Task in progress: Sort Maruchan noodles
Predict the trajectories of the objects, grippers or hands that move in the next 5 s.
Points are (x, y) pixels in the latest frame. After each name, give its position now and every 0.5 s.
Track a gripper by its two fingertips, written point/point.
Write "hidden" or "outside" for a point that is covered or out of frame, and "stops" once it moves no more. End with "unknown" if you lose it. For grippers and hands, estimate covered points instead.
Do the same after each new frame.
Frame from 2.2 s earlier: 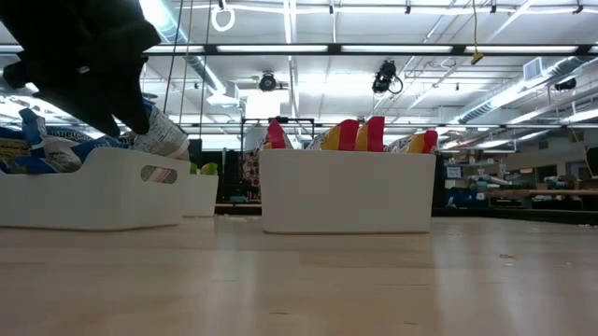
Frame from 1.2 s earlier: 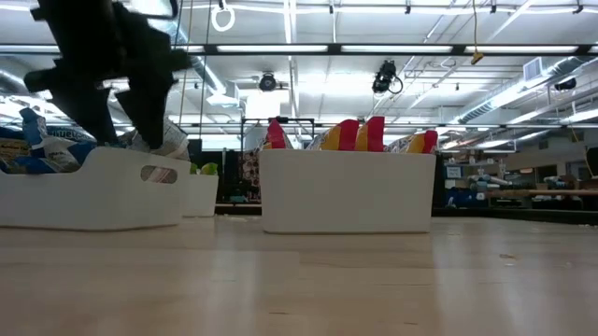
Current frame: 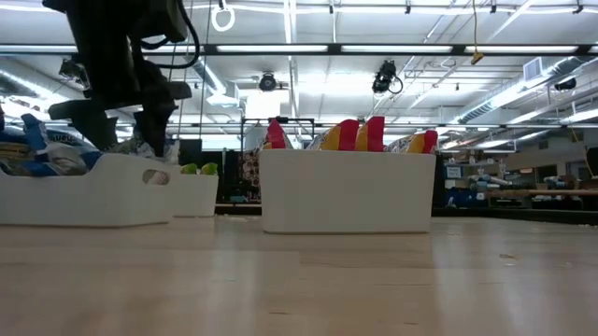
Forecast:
white bin with handles: (75, 190) (77, 190) (80, 190) (101, 190) (121, 191) (140, 192) (146, 192) (142, 191) (147, 193) (128, 192) (115, 191)
blue and white snack bag: (138, 161) (124, 156) (108, 151) (122, 162) (144, 164) (167, 164) (176, 165) (177, 165) (175, 170) (161, 171) (154, 170)
robot's left gripper: (120, 166)/(157, 162) (130, 162)/(136, 162) (108, 158)/(110, 157) (143, 179)/(152, 175) (99, 127)/(120, 124) (164, 154)/(179, 146) (193, 139)/(207, 129) (138, 157)/(156, 147) (150, 173)/(165, 172) (130, 187)/(147, 184) (115, 136)/(132, 131)

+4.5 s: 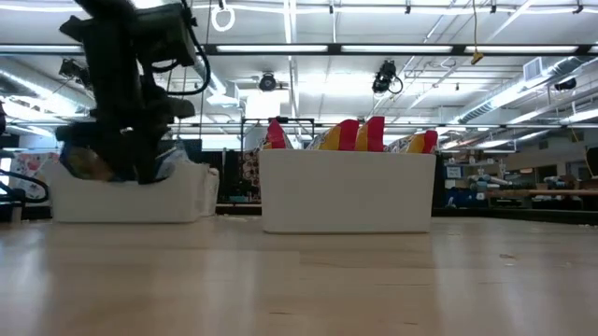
white bin with handles: (128, 192) (115, 191) (111, 191) (102, 188) (71, 190) (71, 190) (68, 190) (60, 189) (68, 189) stops
blue and white snack bag: (161, 171) (154, 170) (151, 169) (142, 159) (116, 161) (116, 161) (109, 162) (104, 159) (115, 155) stops
robot's left gripper: (130, 187)/(147, 184) (115, 136)/(132, 131) (100, 181)/(120, 180) (69, 194)/(90, 195) (65, 147)/(86, 143) (118, 145)/(136, 144) (95, 176)/(113, 177) (78, 183)/(96, 184) (118, 183)/(138, 179) (120, 189)/(123, 188) (119, 157)/(120, 157)

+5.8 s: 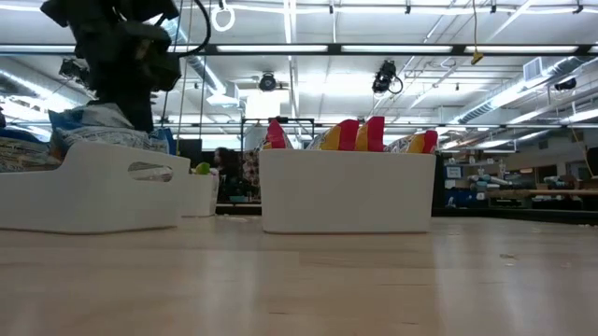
robot's left gripper: (149, 140)/(149, 140) (145, 126)/(145, 126) (101, 154)/(101, 154) (97, 175)/(100, 172) (121, 130)/(127, 114) (135, 32)/(130, 8) (111, 3)/outside outside outside (127, 31)/(99, 8) (159, 97)/(149, 83)
robot's right gripper: outside outside outside outside outside outside (403, 44)/(402, 48) (443, 27)/(440, 30) (448, 44)/(446, 47) (442, 66)/(440, 69) (428, 93)/(427, 95)

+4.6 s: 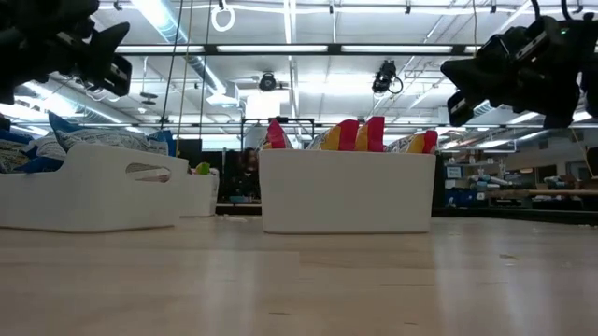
robot's left gripper: (129, 30)/(102, 8) (160, 91)/(150, 77) stops
robot's right gripper: (441, 67)/(439, 70) (443, 86)/(441, 89) (456, 62)/(454, 65) (452, 43)/(449, 46) (472, 17)/(469, 21) (501, 19)/(497, 23) (455, 101)/(454, 104) (450, 104)/(450, 107) stops

